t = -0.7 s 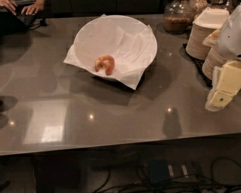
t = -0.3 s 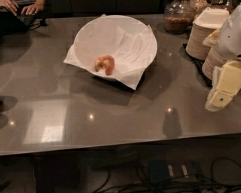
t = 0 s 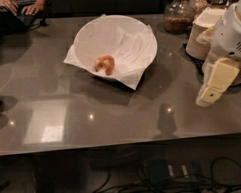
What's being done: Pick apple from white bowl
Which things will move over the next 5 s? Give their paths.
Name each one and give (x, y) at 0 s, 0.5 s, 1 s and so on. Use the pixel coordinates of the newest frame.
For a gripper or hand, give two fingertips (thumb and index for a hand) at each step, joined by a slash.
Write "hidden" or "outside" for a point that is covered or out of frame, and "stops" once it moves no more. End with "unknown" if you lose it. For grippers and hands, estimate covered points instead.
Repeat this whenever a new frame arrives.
robot gripper: (202, 104)/(199, 97) (181, 93)/(179, 86) (161, 83)/(160, 77) (142, 75)/(142, 69) (125, 69)/(125, 63) (123, 67)/(123, 61) (117, 64)/(117, 58) (112, 59)/(112, 54) (111, 55)/(110, 49) (108, 60)/(108, 54) (106, 64)/(106, 57)
human hand on the left: (18, 8)/(16, 15) (8, 6)/(5, 8) (9, 5)/(6, 8) (14, 6)/(12, 10) (18, 8)/(16, 12) (18, 8)/(17, 11) (16, 6)/(15, 10) (13, 5)/(12, 10) (12, 6)/(9, 10) (14, 6)/(12, 11) (14, 6)/(12, 9)
human hand on the right: (21, 13)/(27, 14) (24, 13)/(28, 17) (25, 14)/(29, 19) (25, 13)/(29, 18) (25, 12)/(29, 14) stops

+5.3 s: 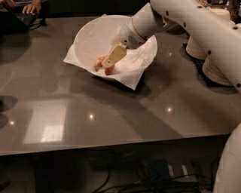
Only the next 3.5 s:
red apple: (105, 65) (105, 65) (105, 65) (105, 65) (105, 65) (104, 64) (103, 63) (104, 57)
robot gripper: (105, 66)/(105, 58) (103, 67)/(103, 59) (102, 67)/(102, 59) (101, 69)/(101, 60) (99, 72)/(99, 61) (98, 73)/(99, 62) (98, 72)/(99, 62) (100, 67)/(99, 56)

